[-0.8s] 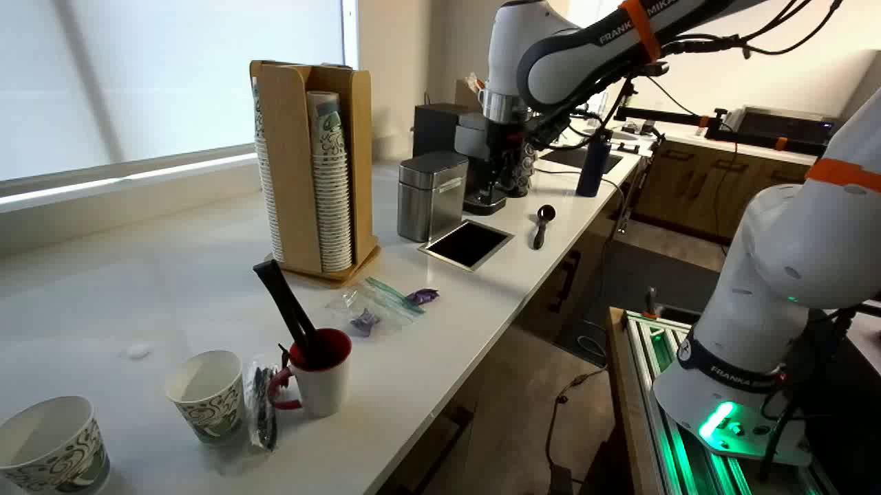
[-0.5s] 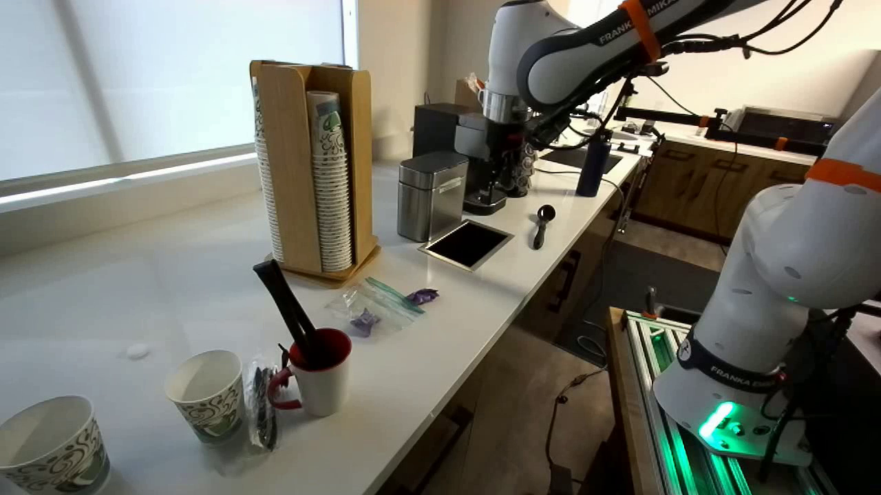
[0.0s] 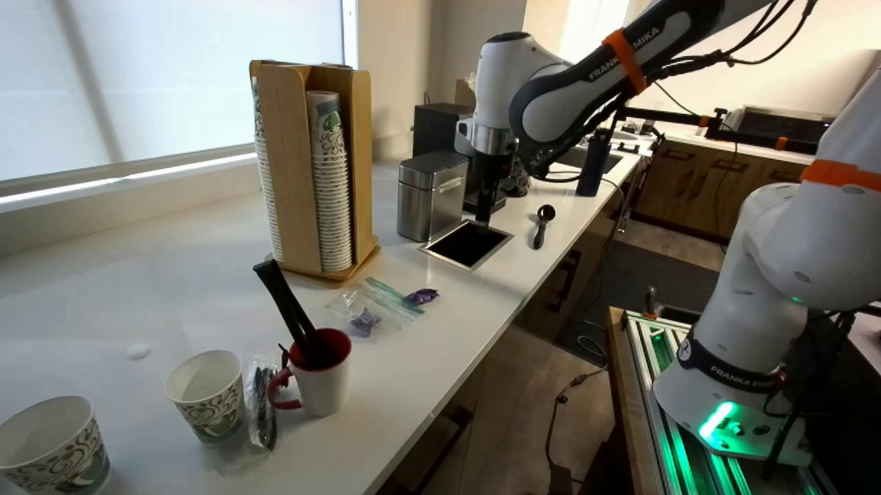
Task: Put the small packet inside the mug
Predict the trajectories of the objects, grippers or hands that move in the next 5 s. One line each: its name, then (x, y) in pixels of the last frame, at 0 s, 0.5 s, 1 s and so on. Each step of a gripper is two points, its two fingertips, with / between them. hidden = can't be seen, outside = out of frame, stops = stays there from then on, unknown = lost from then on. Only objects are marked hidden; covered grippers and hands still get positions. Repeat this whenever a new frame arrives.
gripper: (489, 209)/(483, 232) (481, 224)/(482, 248) (466, 237)/(478, 261) (462, 245)/(476, 267) (459, 244)/(475, 266) (443, 253)/(459, 276) (437, 258)/(452, 281) (428, 263)/(442, 288) (421, 260)/(432, 285) (417, 269)/(427, 291) (419, 281)/(423, 290)

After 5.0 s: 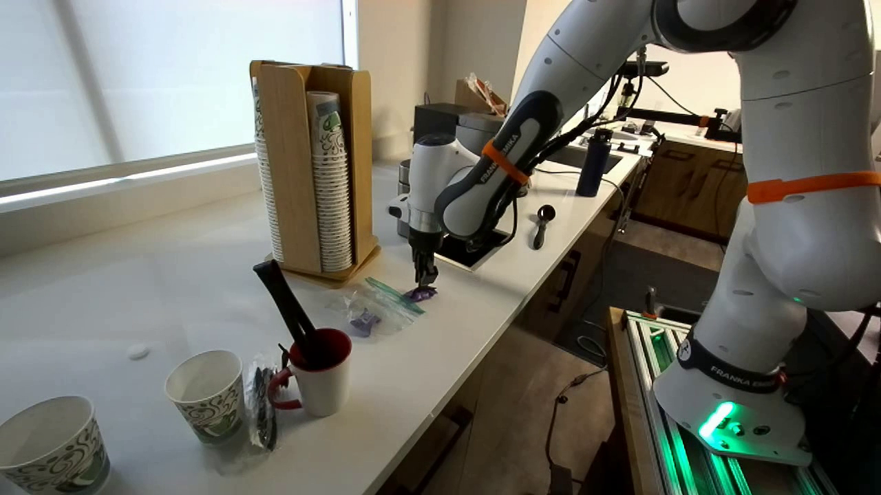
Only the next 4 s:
small purple packet: (420, 294) (415, 288) (410, 282) (396, 283) (368, 296) (349, 311) (333, 327) (324, 336) (328, 346)
gripper: (419, 281)/(423, 290) (420, 286)/(420, 287) (421, 274)/(421, 274) (397, 279)/(397, 279) (371, 284)/(371, 284) (351, 300)/(352, 301) (334, 315)/(335, 315) (322, 323)/(325, 324) (317, 321)/(352, 327)

